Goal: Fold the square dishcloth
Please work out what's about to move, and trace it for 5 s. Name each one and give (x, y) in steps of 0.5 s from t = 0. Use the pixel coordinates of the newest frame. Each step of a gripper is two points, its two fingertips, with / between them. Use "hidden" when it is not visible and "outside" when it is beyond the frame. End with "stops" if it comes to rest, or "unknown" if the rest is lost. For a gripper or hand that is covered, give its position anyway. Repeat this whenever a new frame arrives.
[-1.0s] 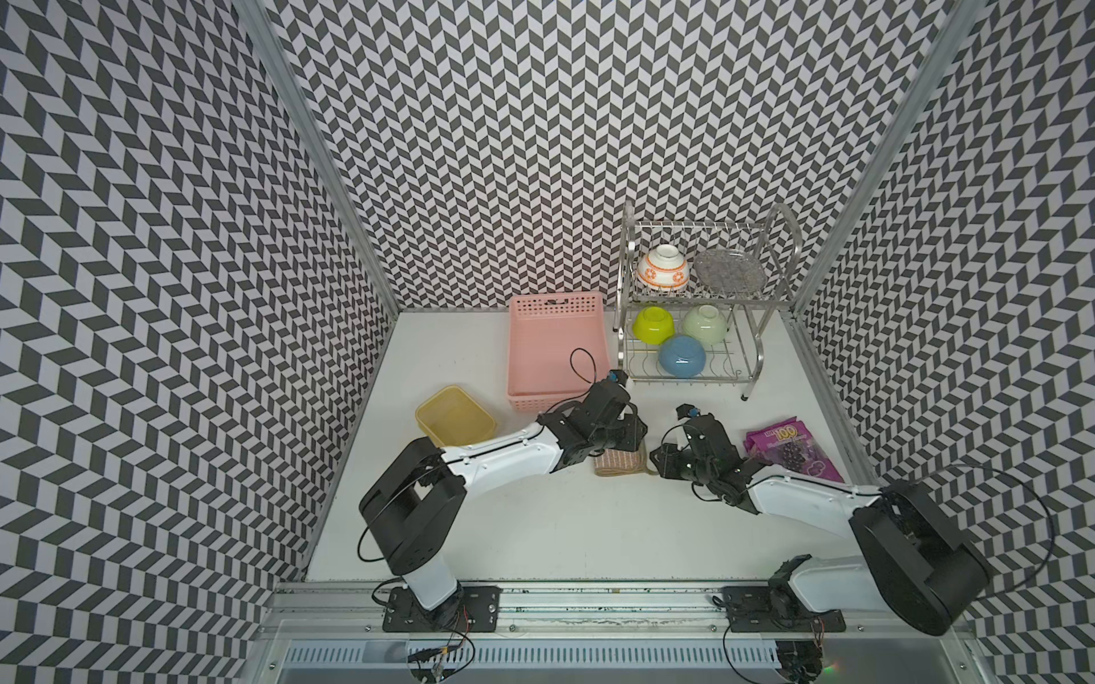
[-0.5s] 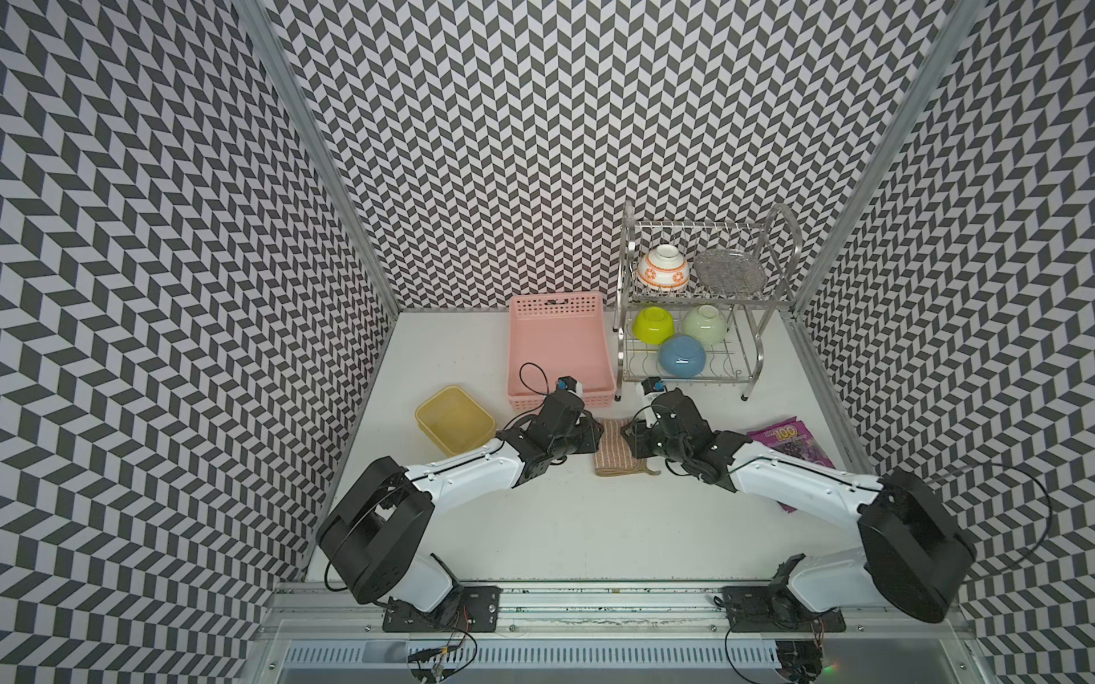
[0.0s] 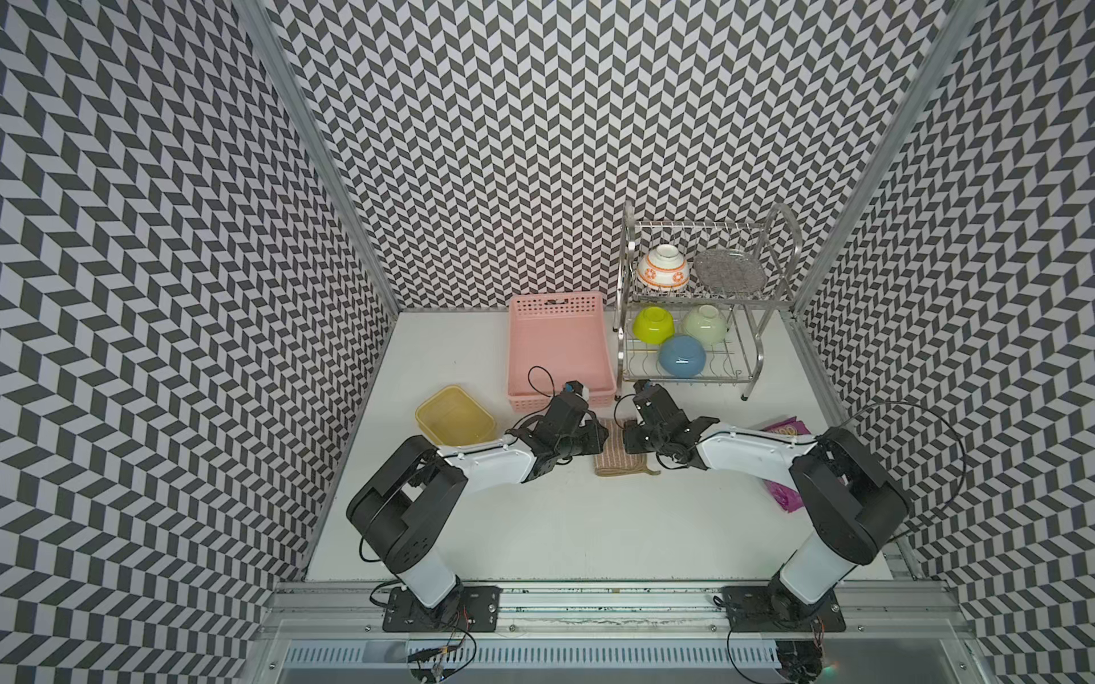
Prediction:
robot's left gripper: (599, 434)/(608, 433) (594, 436)/(603, 435) (600, 426)/(609, 426) (611, 451)/(618, 451) (606, 462)/(613, 462) (617, 420)/(626, 420) (612, 423)/(618, 423) (607, 425)/(615, 425) (604, 405)/(629, 406) (537, 390)/(579, 386) (447, 413)/(491, 394)
robot's right gripper: (624, 433)/(632, 432) (634, 429)/(642, 429) (643, 427)/(652, 427) (647, 451)/(653, 450) (649, 455)/(654, 455) (642, 423)/(651, 423) (636, 418)/(644, 418) (639, 417)/(645, 417) (644, 403)/(652, 404) (679, 387)/(706, 391) (709, 380)/(756, 394)

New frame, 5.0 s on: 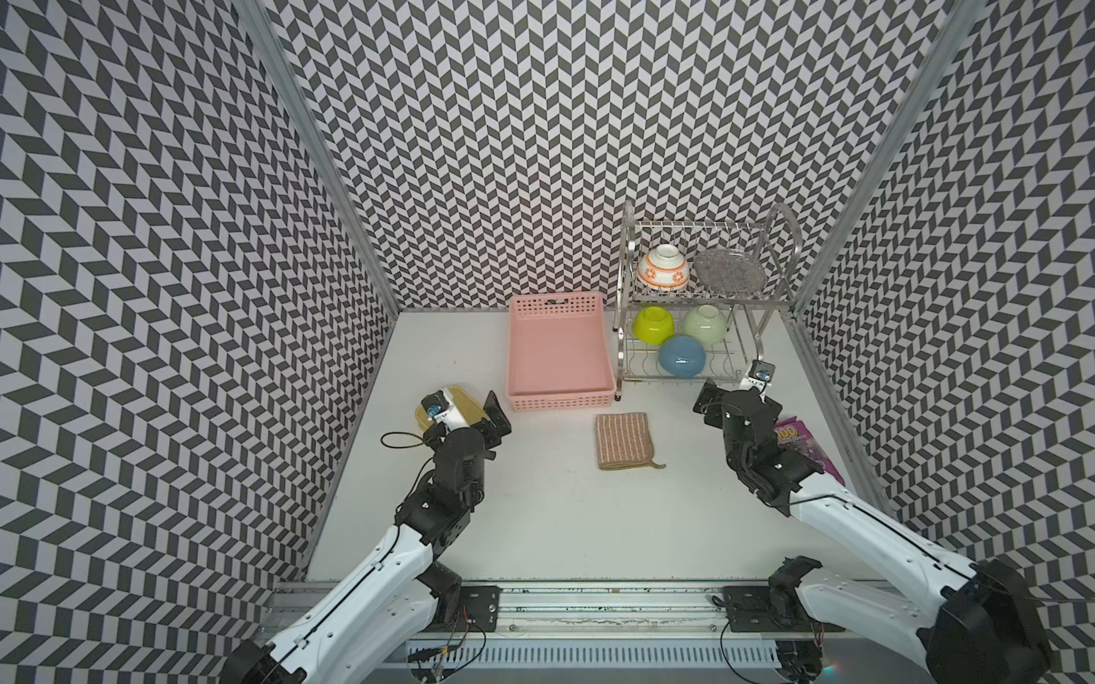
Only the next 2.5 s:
robot's left gripper: (447, 413)/(491, 394) (394, 417)/(435, 391) (401, 413)/(446, 398) (415, 409)/(461, 402) (435, 401)/(478, 401) (446, 387)/(488, 391)
robot's right gripper: (709, 380)/(756, 394) (743, 392)/(790, 408) (746, 398)/(790, 412) (732, 398)/(776, 404) (729, 391)/(773, 395) (721, 384)/(764, 384)

